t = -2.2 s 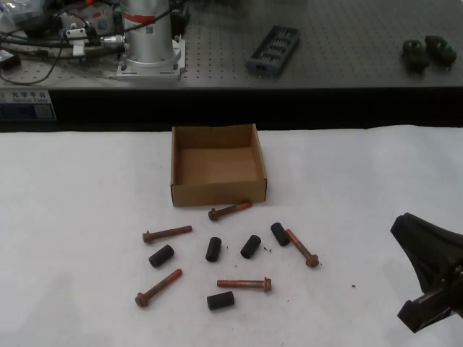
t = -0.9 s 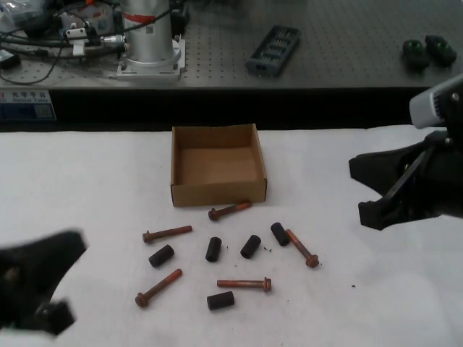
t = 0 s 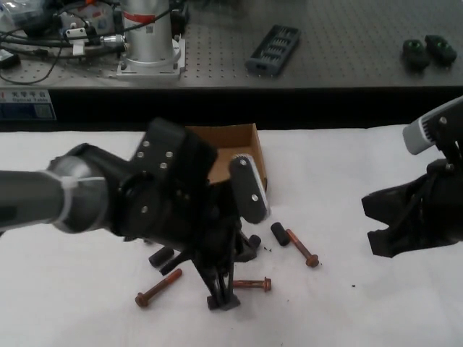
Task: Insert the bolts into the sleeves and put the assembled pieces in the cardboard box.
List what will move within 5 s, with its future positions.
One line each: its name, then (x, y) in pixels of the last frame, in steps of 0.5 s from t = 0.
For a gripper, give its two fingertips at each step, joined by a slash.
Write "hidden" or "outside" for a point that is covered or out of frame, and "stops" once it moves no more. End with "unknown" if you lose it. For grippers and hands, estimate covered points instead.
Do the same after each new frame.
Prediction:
rusty flange bolt: (245, 285) (245, 285) (249, 283) (250, 282) (254, 287) (259, 294) (264, 301) (203, 253) (142, 205) (61, 192) (53, 190)
black cylindrical sleeve: (221, 301) (221, 301) (221, 301) (221, 302) (220, 305) (220, 308) stops
robot's left gripper: (252, 255)/(252, 256) (240, 254)/(240, 277) (264, 283)/(262, 305) (252, 276)/(250, 294) (254, 285)/(252, 300) (267, 306)/(266, 321) (278, 304)/(279, 311) (340, 176)/(344, 182) (156, 198)/(161, 201) (63, 182)/(68, 183) (47, 177)/(53, 178)
robot's right gripper: (369, 197)/(371, 196) (374, 216)/(377, 215) (387, 256)/(390, 254) (405, 238)/(408, 236) (410, 232)/(413, 230) (412, 236)/(414, 235) (414, 245)/(417, 244) (377, 260)/(379, 258) (279, 265)/(280, 263) (238, 261)/(239, 259) (232, 303)/(234, 276)

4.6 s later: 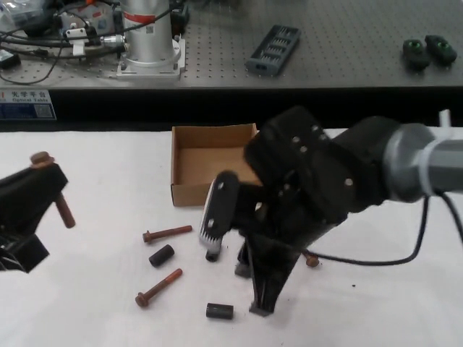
rusty flange bolt: (53, 189) (53, 190) (55, 192) (52, 189) (49, 187) (46, 186) (71, 181) (137, 172) (208, 177) (255, 191) (262, 210)
black cylindrical sleeve: (220, 312) (220, 312) (220, 312) hidden hidden hidden hidden (251, 248) (262, 256) (269, 259) (269, 258)
robot's left gripper: (53, 177)/(58, 178) (47, 177)/(53, 178) (50, 179)/(56, 180) (46, 174)/(51, 175) (47, 174)/(52, 175) (49, 175)/(54, 177) (35, 173)/(40, 173) (142, 160)/(146, 159) (233, 160)/(236, 158) (255, 177)/(257, 176) (261, 198)/(264, 198)
robot's right gripper: (239, 265)/(240, 260) (226, 308)/(228, 281) (225, 329)/(226, 302) (211, 316)/(213, 303) (215, 324)/(218, 301) (222, 319)/(223, 309) (219, 315)/(222, 308) (249, 251)/(252, 245) (264, 266)/(266, 260) (263, 266)/(266, 259) (263, 259)/(265, 253)

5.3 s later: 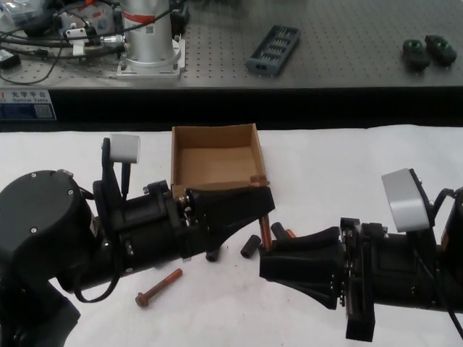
rusty flange bolt: (263, 214) (262, 221) (272, 219) (266, 188) (231, 145) (234, 144) (227, 176) (227, 176) hidden hidden hidden
black cylindrical sleeve: (268, 259) (264, 249) (273, 224) (264, 180) (229, 138) (232, 140) (226, 176) (226, 176) hidden hidden hidden
rusty flange bolt: (158, 288) (158, 288) (158, 288) (158, 288) (158, 288) (158, 288) (158, 288) (158, 288) (158, 288) (153, 283) (146, 274)
robot's left gripper: (264, 201)/(267, 201) (265, 224)/(267, 227) (260, 214)/(264, 216) (222, 172)/(245, 185) (106, 180)/(135, 192) (96, 213)/(123, 222) (96, 214)/(122, 221) (116, 231)/(141, 230) (84, 203)/(112, 200) (48, 195)/(79, 191) (13, 212)/(50, 213)
robot's right gripper: (263, 259)/(265, 253) (263, 243)/(266, 237) (263, 231)/(266, 226) (281, 199)/(285, 196) (218, 135)/(222, 135) (230, 131)/(236, 131) (217, 145)/(232, 147) (237, 194)/(250, 187) (198, 266)/(203, 247) (169, 273)/(169, 256) (157, 286)/(156, 267)

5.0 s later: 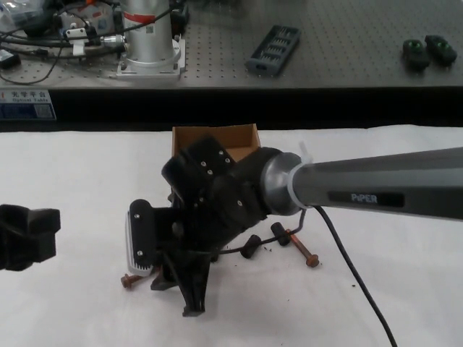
rusty flange bolt: (146, 274) (146, 274) (146, 274) (146, 274) (146, 274) (145, 274) (145, 274) (145, 273) (146, 278) (148, 286) (148, 286)
black cylindrical sleeve: (161, 256) (161, 256) hidden (154, 252) (154, 254) hidden hidden (157, 251) (154, 252) stops
robot's left gripper: (13, 212)/(50, 213) (5, 224)/(43, 226) (5, 234)/(43, 236) (5, 234)/(43, 236) (4, 238)/(42, 240) (2, 245)/(40, 248) outside/(29, 244) outside/(28, 244) outside/(21, 245) outside/(21, 249) outside/(18, 249)
robot's right gripper: (157, 286)/(156, 267) (154, 284)/(152, 264) (140, 265)/(140, 260) (146, 277)/(147, 257) (146, 283)/(147, 267) (137, 293)/(139, 279) (129, 280)/(135, 268) (153, 260)/(153, 244) (158, 263)/(156, 247) (165, 281)/(163, 266) (166, 274)/(164, 258)

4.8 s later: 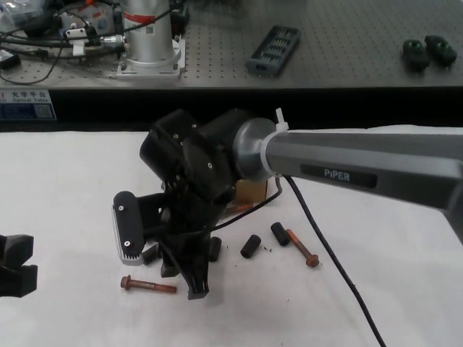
rusty flange bolt: (148, 286) (148, 286) (148, 286) (148, 286) (162, 274) (176, 263) (168, 270) (158, 314) (160, 321) stops
black cylindrical sleeve: (152, 254) (152, 254) hidden (152, 254) hidden hidden hidden hidden hidden hidden (199, 226)
rusty flange bolt: hidden hidden hidden hidden hidden (166, 229) hidden hidden (166, 213) stops
robot's left gripper: outside/(19, 249) outside/(22, 249) outside/(17, 247) outside/(15, 258) outside outside outside/(26, 210) outside/(28, 209) outside/(1, 128) (30, 173)/(62, 156) (124, 277)/(157, 264)
robot's right gripper: (165, 272)/(163, 256) (152, 286)/(150, 270) (137, 285)/(137, 268) (147, 300)/(150, 285) (156, 293)/(157, 288) (184, 264)/(188, 262) (163, 278)/(168, 278) (148, 319)/(156, 319) (161, 295)/(184, 285) (310, 252)/(333, 249) (344, 180)/(368, 181)

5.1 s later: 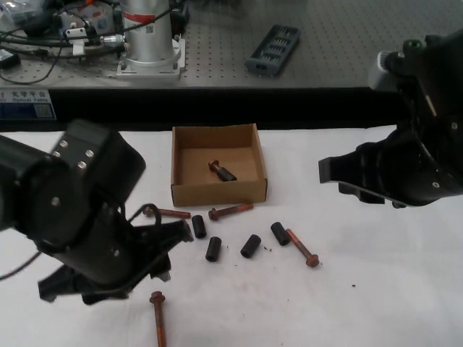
rusty flange bolt: (160, 321) (160, 321) (160, 321) (160, 321) (160, 321) (148, 322) (152, 236) (24, 114) hidden hidden hidden
black cylindrical sleeve: (250, 247) (250, 247) (250, 247) (250, 247) (250, 247) (250, 247) (250, 247) (250, 247) (253, 249) (257, 252) (263, 255)
robot's left gripper: (128, 289)/(160, 275) (128, 309)/(160, 292) (133, 330)/(165, 316) (150, 313)/(177, 305) (143, 324)/(170, 318) (144, 327)/(157, 325) (160, 261)/(166, 260) (41, 121)/(48, 118) outside outside outside
robot's right gripper: (345, 180)/(369, 181) (338, 182)/(362, 183) (333, 188)/(356, 189) (332, 185)/(354, 186) (332, 185)/(354, 186) (332, 185)/(354, 186) (315, 214)/(331, 214) (263, 214)/(287, 218) (247, 238)/(269, 250) (249, 249)/(268, 260) (259, 257)/(269, 261)

